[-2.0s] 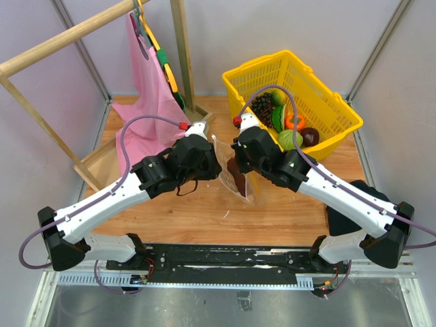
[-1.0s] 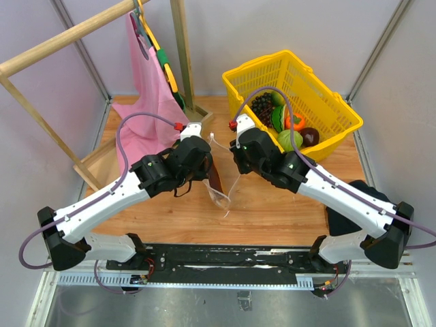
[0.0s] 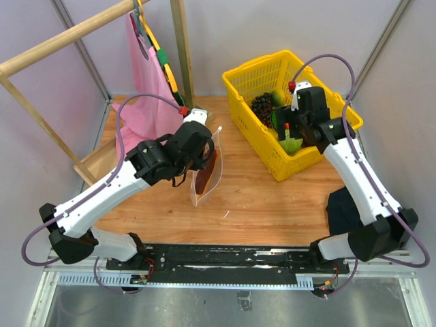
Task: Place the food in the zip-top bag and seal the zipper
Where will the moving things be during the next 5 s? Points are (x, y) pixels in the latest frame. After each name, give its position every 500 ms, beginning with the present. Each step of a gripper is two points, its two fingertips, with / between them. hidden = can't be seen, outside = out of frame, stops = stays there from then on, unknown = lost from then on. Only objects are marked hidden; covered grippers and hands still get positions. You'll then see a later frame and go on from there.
clear zip-top bag: (206, 169) (203, 173) (210, 174) (210, 174) (208, 174) (209, 172) (211, 170) (212, 169) (214, 169) (215, 171) (217, 174)
green cabbage: (290, 141) (290, 141) (290, 142) (291, 139) (294, 124) (282, 116) (248, 123) (226, 137) (219, 151) (219, 158) (219, 164)
reddish-brown meat slice: (206, 172) (202, 176) (210, 179) (210, 178) (208, 178) (208, 177) (210, 174) (211, 173) (211, 172) (209, 175) (208, 177)
robot's left gripper: (199, 156)/(199, 156) (198, 160)/(199, 160) (206, 161)/(206, 161) (206, 162)/(206, 162) (204, 161)/(205, 161) (204, 159)/(204, 159) (207, 156)/(207, 156) (208, 156)/(208, 156) (206, 154)/(206, 154) (206, 154)/(207, 154) (211, 156)/(211, 156)
robot's right gripper: (281, 132)/(305, 127) (285, 136)/(308, 135) (280, 144)/(301, 143) (289, 141)/(295, 141) (294, 126)/(301, 126) (291, 117)/(297, 117) (245, 131)/(250, 128) (227, 144)/(230, 141) (222, 157)/(225, 154) (226, 163)/(230, 160) (221, 166)/(226, 163)

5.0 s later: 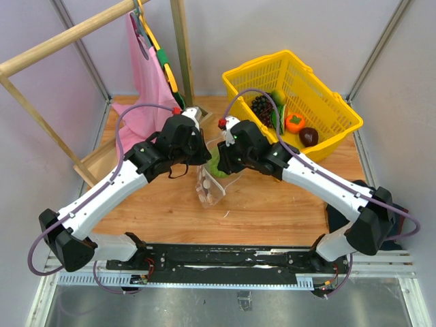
green cabbage: (219, 163) (222, 168) (221, 172) (219, 176) (222, 176) (230, 175) (228, 174) (221, 179) stops
reddish-brown meat slice: (208, 177) (210, 179) (210, 180) (207, 179) (212, 179) (224, 180) (221, 176) (213, 181) stops
robot's left gripper: (210, 156)/(211, 156) (213, 159)/(213, 159) (212, 160)/(212, 160) (211, 159)/(211, 159) (207, 160)/(208, 160) (208, 162)/(208, 162) (208, 165)/(208, 165) stops
robot's right gripper: (221, 166)/(226, 163) (219, 166)/(235, 158) (218, 162)/(239, 149) (234, 169)/(249, 160) (239, 167)/(239, 166) (237, 155)/(238, 155) (243, 150)/(244, 150) (243, 146)/(255, 140) (280, 127)/(301, 121) (298, 127)/(321, 124) (300, 137)/(321, 133)

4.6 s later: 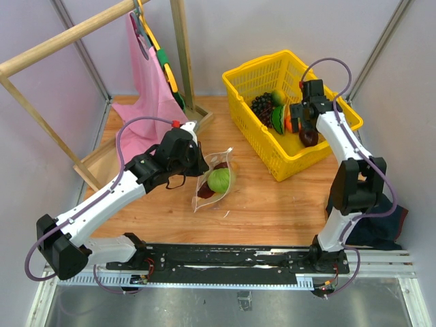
dark red apple: (309, 137) (310, 133) (311, 130) (311, 125) (301, 116) (263, 126) (230, 155) (214, 173) (214, 183) (213, 188) (213, 193)
robot's right gripper: (300, 130)/(322, 127) (299, 141)/(320, 137) (300, 144)/(317, 141) (304, 128)/(323, 126) (295, 117)/(316, 115) (255, 137)/(274, 128) (216, 178)/(227, 161) (208, 189)/(218, 172) (209, 195)/(221, 175) (217, 182)/(231, 164) (234, 176)/(240, 171)

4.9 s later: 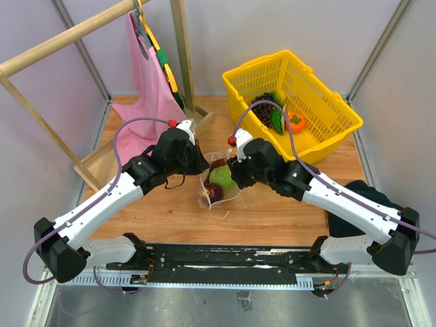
robot's right gripper: (232, 176)/(241, 169) (233, 161)/(233, 161) (234, 156)/(235, 156) (232, 162)/(235, 160) (239, 148)/(251, 139) (277, 124)/(295, 115) (288, 130)/(304, 121) (282, 156)/(293, 145) (280, 170)/(290, 161) (277, 171)/(288, 163) (275, 167)/(284, 161)

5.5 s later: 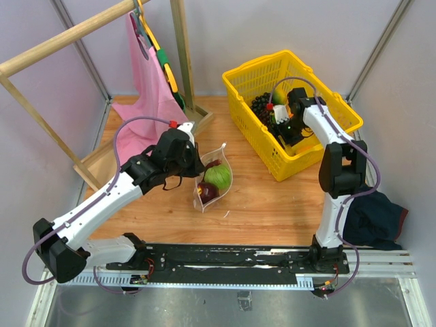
yellow mango: (285, 142) (290, 126) (272, 131) (242, 150) (221, 169) (217, 173) (217, 177) (222, 178) (222, 175) (223, 173) (223, 171)
robot's right gripper: (274, 154)/(286, 149) (281, 132)/(297, 129) (270, 130)/(287, 130) (229, 160)/(242, 156) (211, 181)/(223, 177) (209, 181)/(221, 176) (209, 189)/(222, 184) (215, 183)/(230, 177) (213, 172)/(229, 167) (210, 168)/(229, 163) (216, 163)/(235, 156)

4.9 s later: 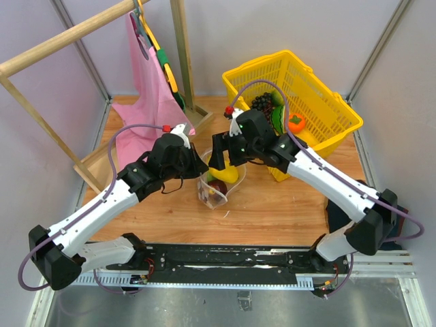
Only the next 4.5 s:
clear zip-top bag: (220, 179) (219, 179) (219, 178) (219, 177) (220, 177) (223, 181) (226, 183) (230, 188) (231, 189) (234, 188)
green cabbage: (218, 174) (218, 174) (218, 174) (219, 174) (220, 176) (220, 179) (219, 181) (219, 188) stops
dark red apple: (216, 189) (215, 190) (215, 190) (221, 188) (226, 188) (229, 191) (232, 193) (237, 199) (239, 199) (244, 195)
yellow mango: (223, 171) (223, 171) (223, 170) (220, 168) (219, 168) (222, 170) (222, 171) (222, 180) stops
robot's left gripper: (208, 167)/(208, 167) (207, 167)/(207, 167) (207, 167)/(207, 167) (208, 167)/(208, 167) (213, 171)/(213, 171) (215, 169)/(215, 169) (220, 170)/(222, 170) (212, 166)/(216, 165) (203, 168)/(212, 167) (193, 163)/(207, 169)
robot's right gripper: (210, 164)/(228, 158) (234, 167)/(253, 160) (241, 176)/(246, 174) (231, 157)/(232, 157) (225, 163)/(225, 163) (221, 162)/(222, 161) (228, 161)/(229, 160) (232, 159)/(233, 158) (233, 159)/(233, 158) (234, 156)/(235, 155)

